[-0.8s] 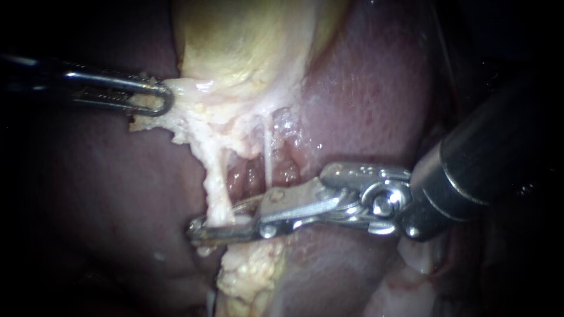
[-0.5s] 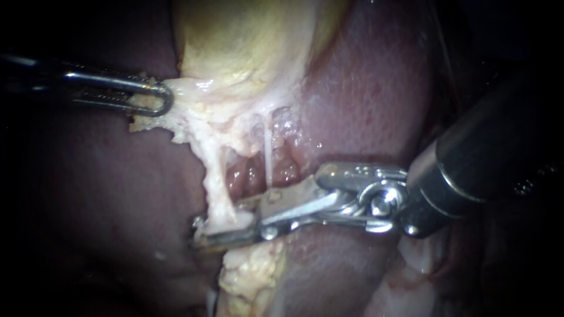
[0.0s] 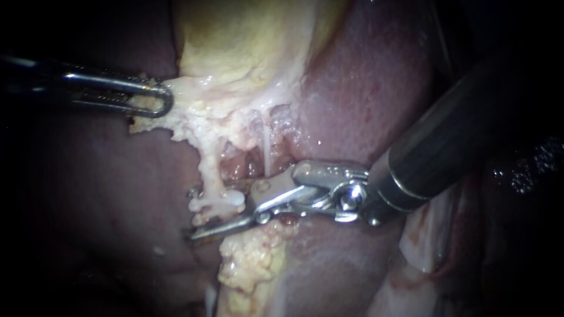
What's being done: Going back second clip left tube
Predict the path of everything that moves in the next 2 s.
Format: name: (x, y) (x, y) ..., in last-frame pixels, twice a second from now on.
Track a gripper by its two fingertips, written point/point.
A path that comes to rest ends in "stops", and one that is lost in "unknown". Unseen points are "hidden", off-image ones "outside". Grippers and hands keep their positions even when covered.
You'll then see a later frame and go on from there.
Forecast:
white surgical clip: (217, 202) (228, 195) (251, 202) (241, 210) (241, 210)
thick pale tissue tube: (211, 180) (223, 180) (237, 180) (231, 182) (231, 182)
right gripper: (191, 194)/(189, 236) (207, 179)/(201, 222) (240, 175)/(237, 222) (265, 175)/(267, 226) (303, 162)/(307, 217)

